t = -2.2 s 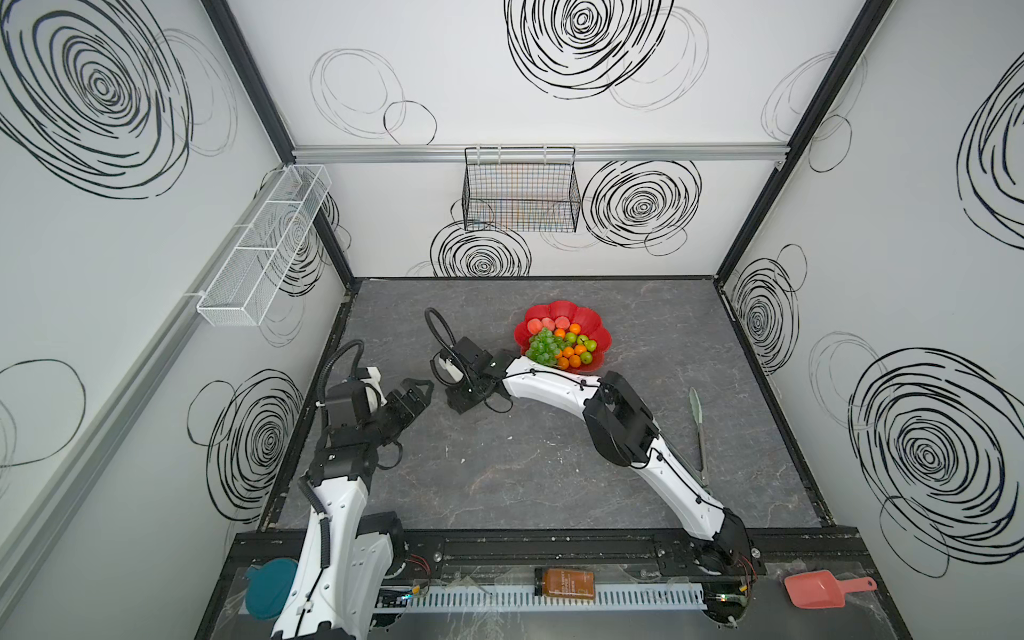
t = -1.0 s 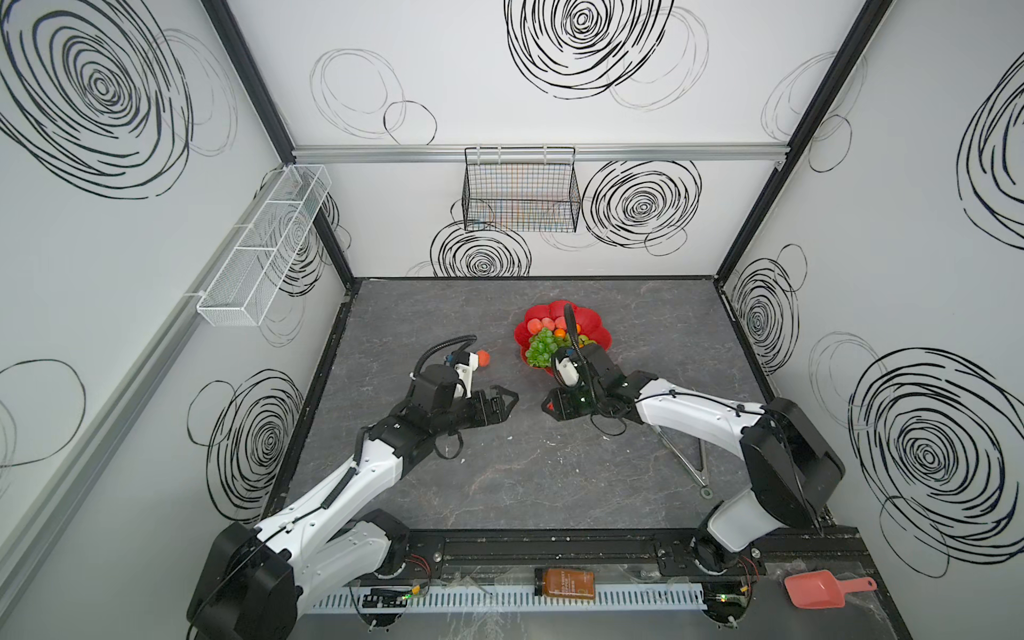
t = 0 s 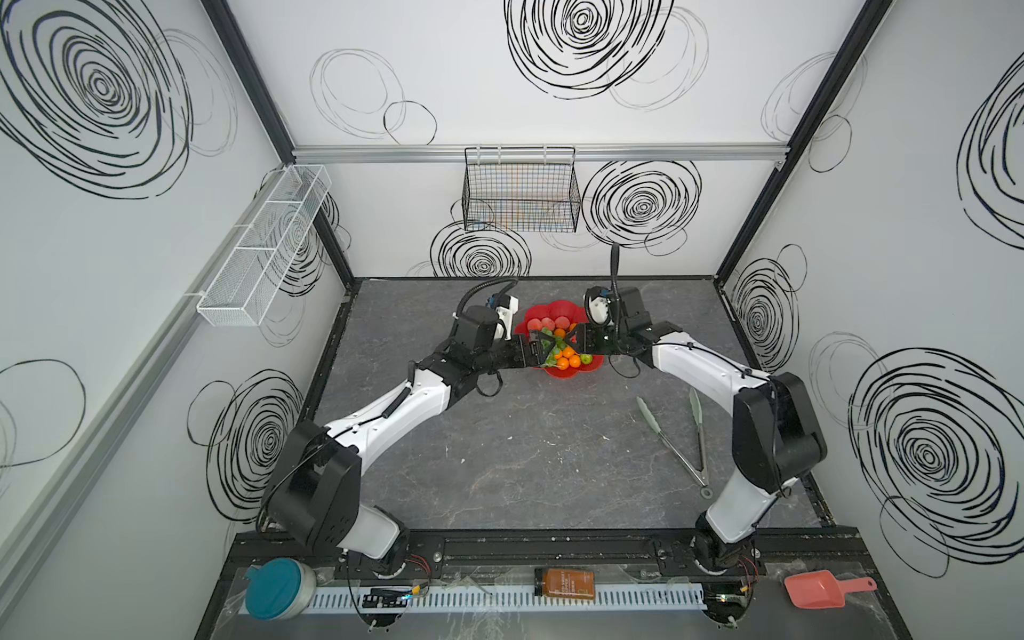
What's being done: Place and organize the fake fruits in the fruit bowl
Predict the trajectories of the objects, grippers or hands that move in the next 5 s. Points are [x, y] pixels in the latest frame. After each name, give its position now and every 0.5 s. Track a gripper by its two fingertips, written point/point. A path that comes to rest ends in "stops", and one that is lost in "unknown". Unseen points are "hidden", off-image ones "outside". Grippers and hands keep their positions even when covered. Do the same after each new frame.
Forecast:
left gripper: [554, 346]/[541, 333] [548, 330]/[536, 318] [544, 329]/[531, 318] [541, 326]/[525, 315] [536, 320]/[518, 310] [499, 338]/[475, 331] [476, 359]/[450, 353] [457, 359]/[432, 355] [447, 358]/[423, 354] [453, 360]/[428, 354] [456, 361]/[430, 354]
right gripper: [571, 346]/[571, 331] [559, 323]/[560, 309] [553, 316]/[555, 302] [552, 316]/[554, 302] [552, 315]/[554, 301] [565, 318]/[566, 302] [530, 348]/[527, 332] [495, 365]/[488, 348] [472, 373]/[462, 355] stops

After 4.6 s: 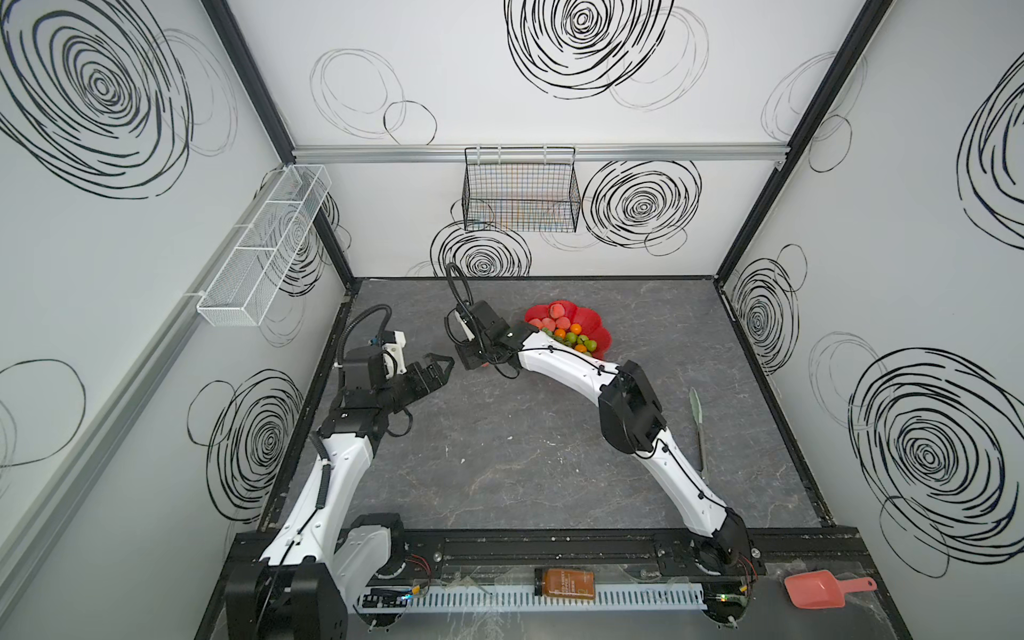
left gripper: [454, 360]/[429, 354] [456, 361]/[431, 355] [458, 362]/[432, 355] [451, 359]/[426, 353] [440, 356]/[416, 351] [440, 357]/[416, 352] [440, 358]/[416, 354] [440, 358]/[415, 354] [440, 358]/[415, 355] [454, 363]/[428, 359] [495, 378]/[470, 371]
right gripper: [467, 368]/[458, 350] [471, 370]/[462, 352] [473, 372]/[463, 354] [473, 370]/[463, 353] [471, 369]/[461, 352] [463, 376]/[453, 358] [458, 381]/[448, 363] [461, 381]/[452, 364] [464, 381]/[455, 364] [477, 383]/[469, 367] [518, 382]/[512, 366]

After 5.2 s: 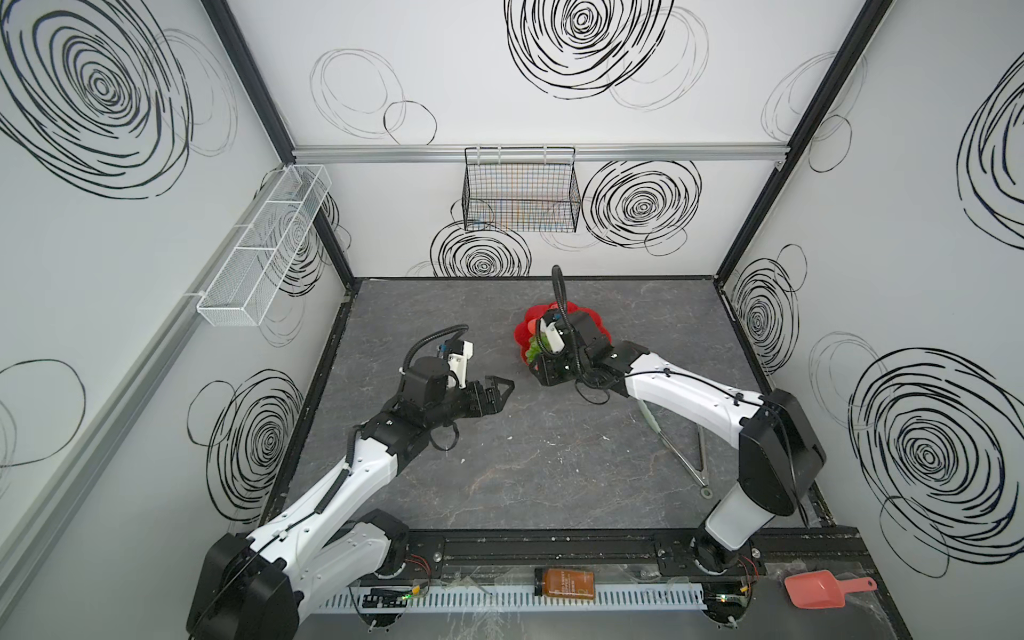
left gripper: [514, 384]/[490, 376] [530, 365]/[510, 356] [539, 355]/[524, 346] [547, 336]/[533, 325] [554, 333]/[538, 322] [554, 333]/[538, 322] [547, 331]/[530, 322] [531, 346]/[510, 344] [475, 363]/[458, 373] [454, 371]/[434, 381] [442, 369]/[415, 376]
right gripper: [538, 379]/[533, 363] [566, 358]/[564, 343] [574, 342]/[573, 328] [572, 325]/[572, 312] [570, 320]/[570, 307] [568, 322]/[568, 307] [570, 322]/[570, 307] [598, 320]/[597, 304] [645, 350]/[648, 330] [670, 369]/[681, 346] [668, 383]/[676, 359]

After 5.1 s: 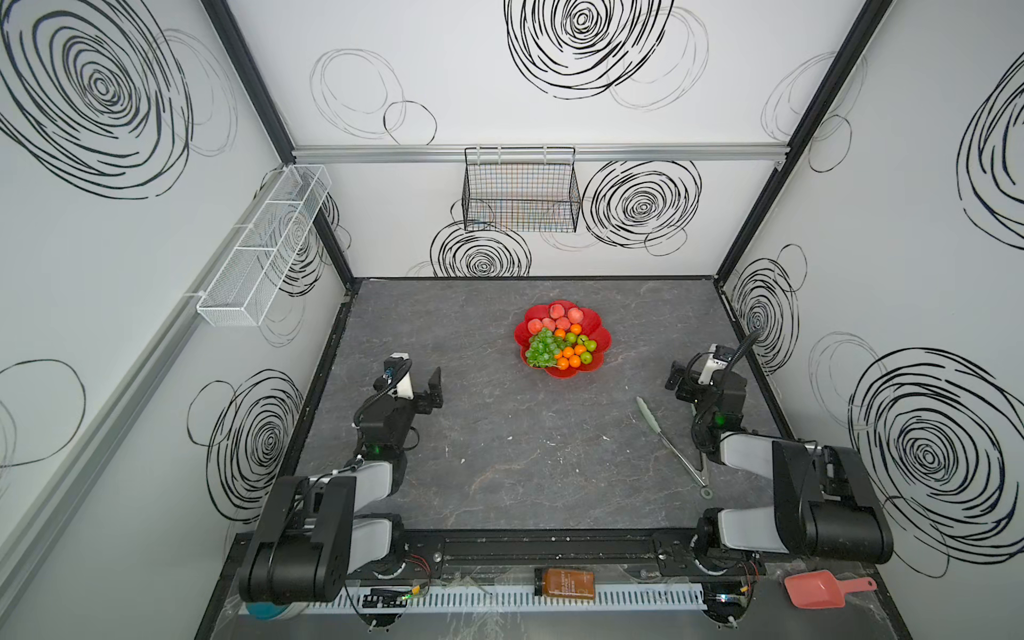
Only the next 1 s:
left gripper: [440, 368]/[411, 374] [443, 365]/[410, 370] [433, 361]/[392, 366]

